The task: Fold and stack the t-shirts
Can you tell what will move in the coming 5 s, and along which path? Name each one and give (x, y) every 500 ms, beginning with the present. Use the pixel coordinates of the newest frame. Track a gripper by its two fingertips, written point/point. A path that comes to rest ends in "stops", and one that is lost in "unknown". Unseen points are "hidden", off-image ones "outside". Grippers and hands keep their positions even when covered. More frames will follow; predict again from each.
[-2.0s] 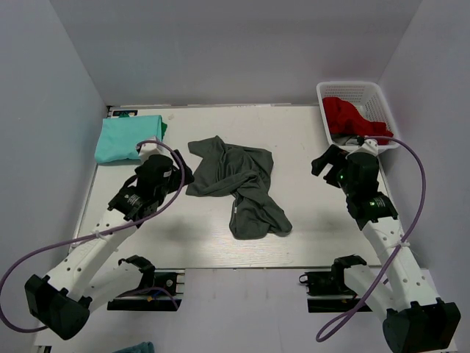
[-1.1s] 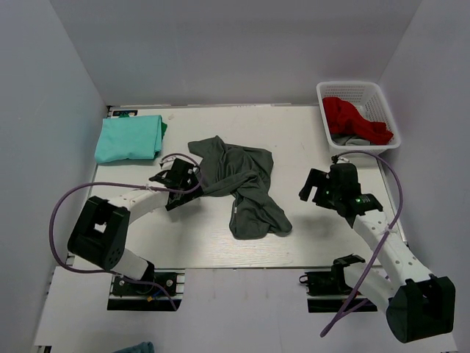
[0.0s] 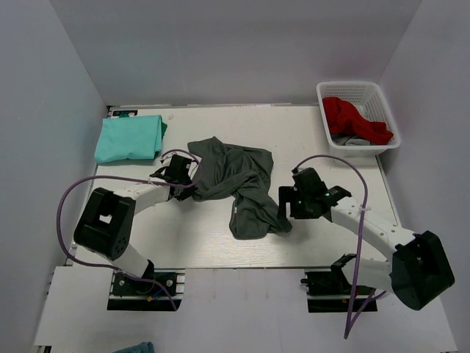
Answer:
dark grey t-shirt: (241, 187) (241, 182) (243, 163) (241, 152) (248, 171) (240, 192) (246, 198) (246, 198) (246, 198) (244, 176) (241, 158)
robot's left gripper: (192, 193)/(192, 193) (189, 193)/(189, 193) (170, 136)/(170, 136) (128, 114)/(128, 114) (94, 121)/(94, 121) (154, 110)/(154, 110) (164, 152)/(183, 142) (171, 160)/(192, 151) (182, 175)/(203, 168) (177, 144)/(196, 135) (172, 153)/(192, 144)
robot's right gripper: (279, 215)/(300, 215) (290, 228)/(290, 228) (312, 158)/(312, 158) (366, 129)/(366, 129) (413, 113)/(413, 113) (323, 94)/(323, 94) (284, 132)/(304, 129) (288, 153)/(310, 156) (290, 183)/(311, 187) (285, 149)/(305, 154) (282, 146)/(303, 147)

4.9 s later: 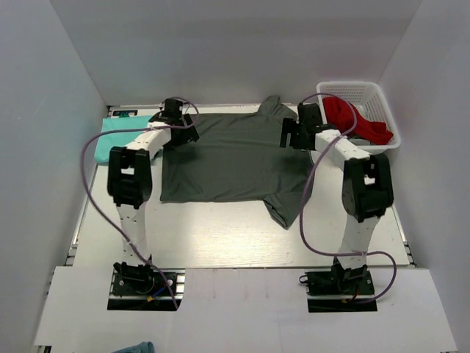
robot's left gripper: (174, 148)/(195, 139) (153, 207)/(171, 190) (157, 211)/(171, 192) (162, 205)/(164, 201) (163, 202)/(163, 202) (164, 202)/(164, 202) (162, 208)/(162, 208) (164, 204)/(164, 204) (167, 176)/(167, 176) (166, 160)/(166, 160) (160, 163)/(177, 148)
robot's right gripper: (282, 144)/(303, 146) (289, 179)/(310, 183) (290, 193)/(311, 197) (289, 206)/(311, 210) (280, 225)/(296, 225) (290, 221)/(291, 221) (296, 230)/(296, 230) (291, 215)/(291, 215) (294, 179)/(294, 179) (292, 159)/(292, 159) (283, 135)/(290, 134)

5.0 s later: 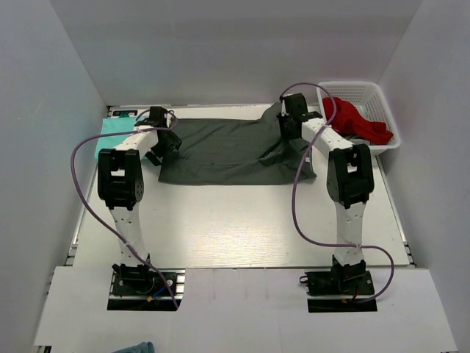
dark grey t-shirt: (238, 150) (238, 150) (238, 150) (238, 149) (238, 149) (238, 162) (237, 185) (236, 191) (236, 191) stops
robot's left gripper: (160, 163)/(176, 148) (161, 158)/(179, 143) (162, 165)/(180, 151) (162, 165)/(180, 151) (169, 169)/(186, 155) (167, 175)/(183, 160) (156, 213)/(173, 196) (148, 192)/(166, 174) (149, 194)/(167, 177) (148, 180)/(167, 164) (154, 171)/(171, 159)
robot's right gripper: (284, 136)/(288, 136) (277, 153)/(297, 152) (254, 152)/(270, 154) (261, 145)/(278, 150) (286, 166)/(304, 173) (293, 178)/(310, 189) (301, 207)/(319, 220) (276, 190)/(294, 193) (250, 175)/(265, 176) (249, 169)/(265, 171) (257, 149)/(275, 150)

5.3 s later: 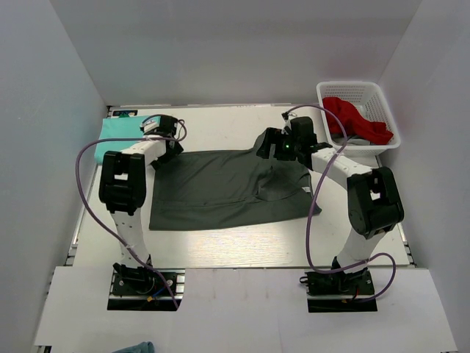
robot's left gripper: (157, 166)/(174, 154) (162, 163)/(170, 156) (162, 163)/(172, 156) (159, 165)/(172, 155) (157, 166)/(169, 157) (165, 159)/(165, 159) (164, 165)/(164, 165) (165, 166)/(165, 166) (159, 170)/(159, 170) (161, 158)/(161, 158) (158, 155)/(158, 155)
robot's right gripper: (258, 152)/(276, 154) (259, 149)/(277, 151) (261, 125)/(280, 128) (261, 129)/(276, 130) (268, 131)/(269, 131) (272, 136)/(272, 136) (277, 122)/(277, 122) (285, 143)/(285, 143) (291, 136)/(291, 136) (289, 128)/(289, 128) (289, 136)/(289, 136)

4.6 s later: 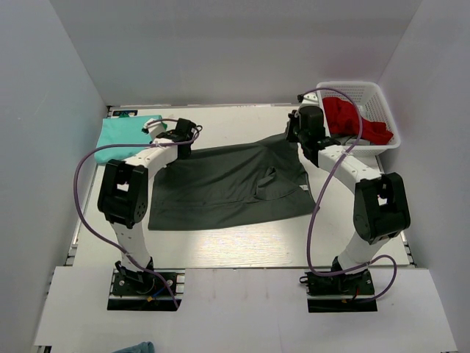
dark grey t-shirt: (234, 185) (234, 184) (233, 183) (233, 190) (234, 194) stops
robot's left gripper: (160, 158)/(160, 158) (159, 153)/(159, 153) (159, 151)/(159, 151) (159, 168)/(159, 168) (162, 179)/(164, 177) (153, 212)/(172, 194) (159, 179)/(175, 163) (171, 178)/(171, 178) (166, 178)/(166, 178) stops
robot's right gripper: (289, 128)/(289, 128) (289, 132)/(289, 132) (289, 127)/(289, 127) (291, 147)/(291, 147) (295, 166)/(295, 166) (293, 192)/(314, 195) (290, 184)/(312, 187) (291, 183)/(312, 187) (290, 178)/(300, 181) (295, 183)/(299, 184) (298, 186)/(298, 186)

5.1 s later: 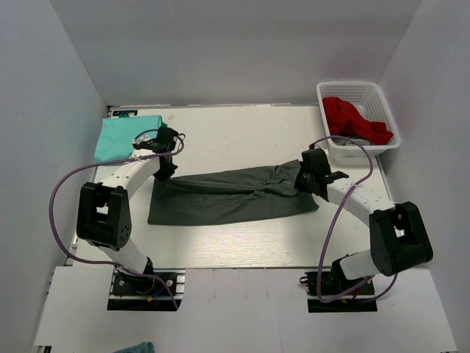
dark grey t-shirt: (234, 196) (233, 188) (233, 184) (233, 191) (234, 193) (234, 193) (233, 194) (230, 197) (228, 199) (229, 194) (230, 184)
robot's left gripper: (164, 178)/(164, 178) (162, 152)/(162, 152) (158, 154)/(158, 154) (157, 173)/(157, 173) (158, 194)/(164, 189) (148, 208)/(166, 191) (164, 192)/(183, 178) (155, 201)/(173, 186) (153, 204)/(171, 190) (158, 208)/(176, 193) (179, 216)/(199, 203)
robot's right gripper: (299, 184)/(299, 184) (294, 135)/(294, 135) (292, 131)/(292, 131) (298, 153)/(298, 153) (300, 174)/(302, 174) (292, 184)/(313, 188) (263, 178)/(281, 179) (268, 202)/(287, 202) (269, 192)/(289, 192) (266, 181)/(286, 186) (261, 141)/(278, 148)

